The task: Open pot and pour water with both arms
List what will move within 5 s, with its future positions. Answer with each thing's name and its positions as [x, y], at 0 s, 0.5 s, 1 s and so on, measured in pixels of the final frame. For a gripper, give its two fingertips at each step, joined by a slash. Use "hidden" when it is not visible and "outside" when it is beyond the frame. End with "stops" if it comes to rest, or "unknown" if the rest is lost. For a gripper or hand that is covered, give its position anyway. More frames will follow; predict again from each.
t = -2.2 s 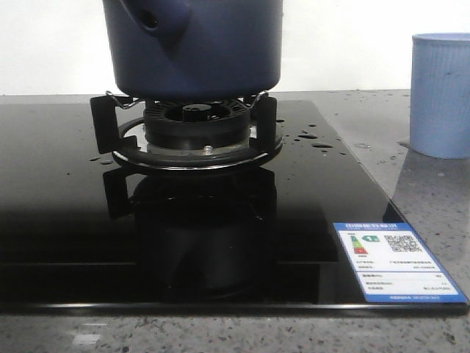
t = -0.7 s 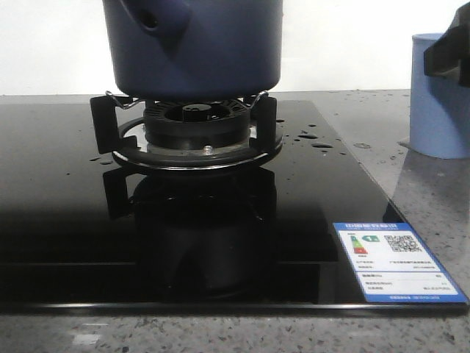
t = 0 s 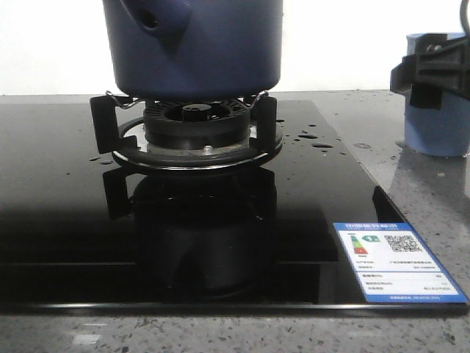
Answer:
light blue ribbed cup: [443, 95] [438, 95] [428, 49] [420, 4] hidden hidden hidden hidden hidden hidden hidden
right gripper: [394, 79]/[441, 75] [389, 90]/[429, 83] [387, 45]/[422, 42] [386, 0]/[419, 0] outside outside outside outside outside outside outside

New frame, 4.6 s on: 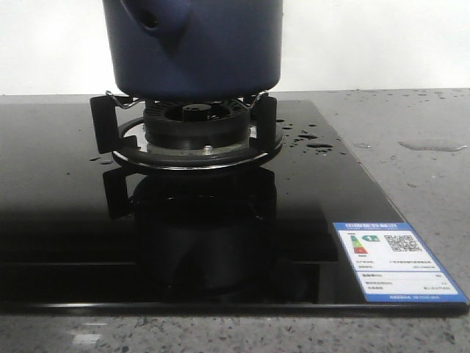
right gripper: outside outside [463, 72]/[469, 69] [463, 57]/[469, 54] outside outside outside outside outside outside outside

